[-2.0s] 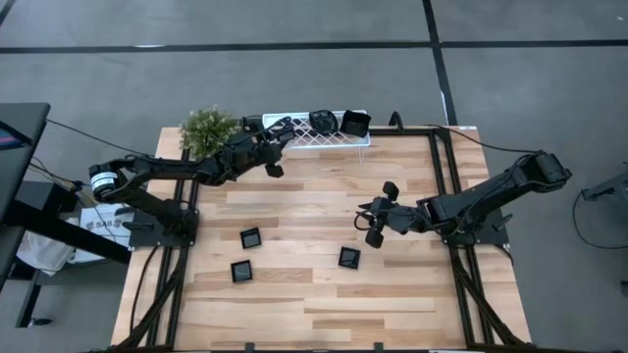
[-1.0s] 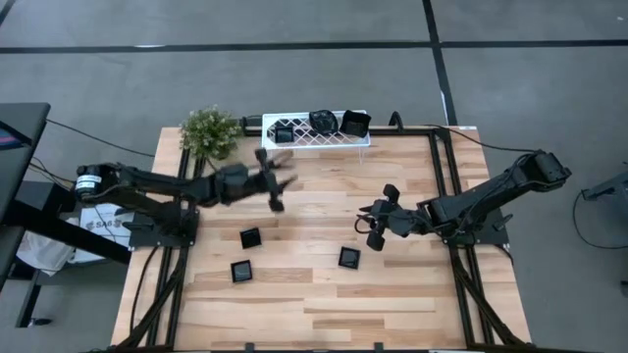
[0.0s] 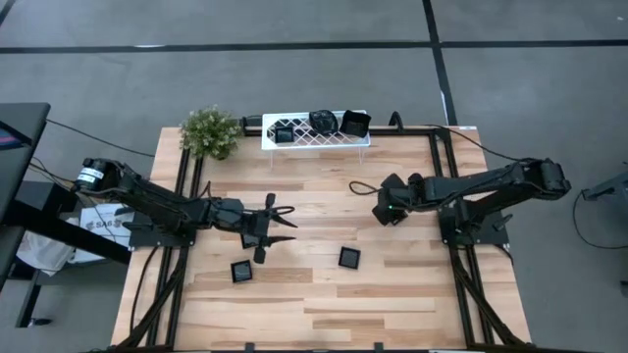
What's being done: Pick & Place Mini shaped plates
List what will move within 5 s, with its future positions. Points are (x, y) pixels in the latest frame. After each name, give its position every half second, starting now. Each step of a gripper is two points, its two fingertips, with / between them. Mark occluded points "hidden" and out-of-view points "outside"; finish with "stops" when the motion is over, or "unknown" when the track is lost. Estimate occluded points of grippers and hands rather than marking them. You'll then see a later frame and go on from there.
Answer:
small black square plate: (397, 215) (397, 215) (397, 215) (397, 215) (397, 215) (397, 215) (397, 215) (398, 214) (393, 212) (386, 207) (362, 189)
robot's right gripper: (387, 196)/(388, 195) (391, 195)/(393, 193) (400, 205)/(402, 203) (394, 205)/(395, 203) (396, 206)/(400, 202) (398, 208)/(404, 202) (399, 210)/(402, 206) (399, 209)/(401, 207) (397, 207)/(398, 206) (386, 201)/(386, 201) (368, 182)/(368, 182)

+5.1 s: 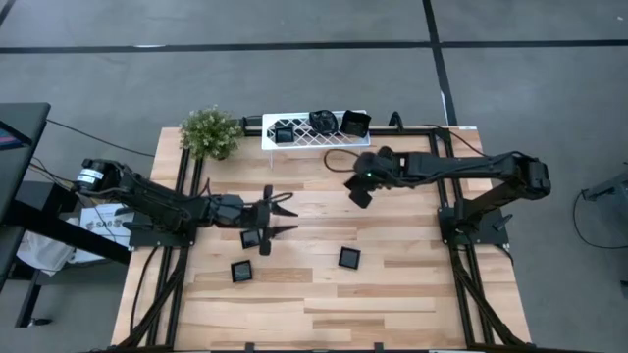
small black square plate: (355, 184) (329, 182) (325, 188) (310, 194) (305, 201) (305, 205) stops
robot's left gripper: (298, 216)/(298, 225) (297, 201)/(298, 210) (295, 207)/(296, 215) (295, 202)/(295, 208) (296, 209)/(295, 215) (299, 214)/(297, 220) (300, 212)/(298, 218) (300, 215)/(299, 219) (300, 215)/(300, 216) (300, 213)/(299, 218) (300, 208)/(298, 215)
robot's right gripper: (360, 177)/(360, 177) (334, 174)/(334, 174) (331, 179)/(331, 179) (314, 188)/(314, 188) (308, 193)/(308, 193) (308, 198)/(308, 198) stops

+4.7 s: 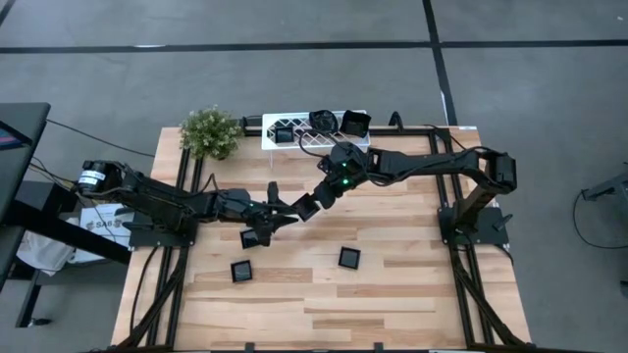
small black square plate: (306, 207) (306, 207) (306, 205) (306, 206) (306, 207) (307, 207) (307, 207) (308, 207) (308, 207) (306, 212) (298, 231)

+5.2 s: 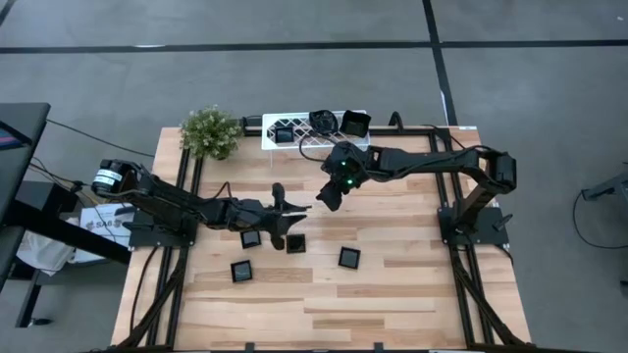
robot's left gripper: (307, 211)/(306, 216) (299, 231)/(299, 239) (294, 235)/(294, 248) (297, 233)/(297, 251) (297, 235)/(297, 252) (301, 237)/(301, 251) (304, 235)/(303, 250) (303, 226)/(303, 241) stops
robot's right gripper: (316, 199)/(319, 193) (326, 199)/(330, 192) (327, 225)/(330, 217) (325, 238)/(328, 228) (325, 238)/(328, 228) (325, 238)/(328, 228) (325, 238)/(328, 227) (328, 223)/(332, 213) (328, 227)/(330, 218) (317, 234)/(317, 228) (313, 231)/(314, 226)

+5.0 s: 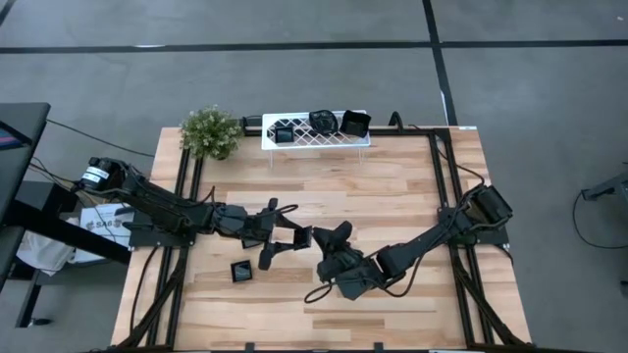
small black square plate: (302, 238) (302, 238) (303, 237) (308, 233) (312, 228) (314, 227) (316, 227) (318, 226) (319, 232) (321, 237) (323, 240)
robot's left gripper: (302, 229)/(300, 246) (302, 229)/(300, 246) (302, 229)/(300, 245) (302, 229)/(300, 246) (302, 229)/(300, 246) (302, 218)/(301, 234) (302, 224)/(301, 238) (312, 232)/(310, 242) (312, 235)/(311, 244) (313, 241)/(310, 249) (313, 241)/(310, 248)
robot's right gripper: (313, 231)/(314, 226) (312, 230)/(313, 225) (307, 231)/(308, 228) (308, 228)/(308, 228) (318, 216)/(318, 216) (346, 209)/(346, 209) (322, 203)/(322, 203) (323, 225)/(323, 225) (324, 231)/(324, 231) (326, 240)/(326, 240) (328, 241)/(328, 241)

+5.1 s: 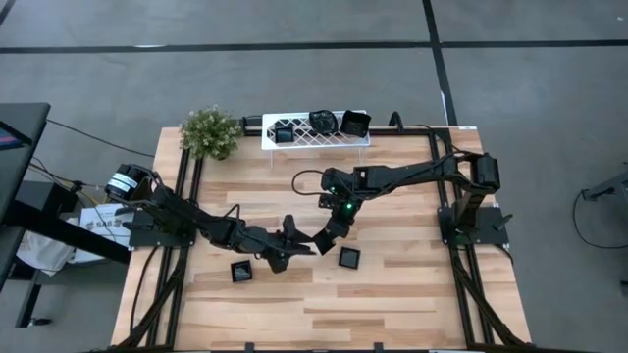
small black square plate: (324, 241) (324, 241) (320, 221) (319, 220) (317, 219) (316, 219) (316, 218) (316, 217) (315, 214) (314, 211) (313, 209)
robot's left gripper: (313, 241)/(310, 248) (315, 238)/(311, 247) (314, 233)/(311, 242) (313, 225)/(310, 232) (315, 222)/(312, 228) (316, 226)/(312, 231) (315, 227)/(313, 229) (314, 228)/(314, 229) (314, 228)/(314, 229) (314, 229)/(314, 229) (306, 203)/(306, 203)
robot's right gripper: (328, 241)/(328, 241) (329, 241)/(329, 241) (325, 222)/(325, 222) (326, 221)/(326, 221) (323, 219)/(323, 219) (323, 219)/(323, 219) (323, 219)/(323, 219) (323, 220)/(323, 220) (322, 220)/(323, 219) (321, 204)/(322, 203) (341, 181)/(343, 179)

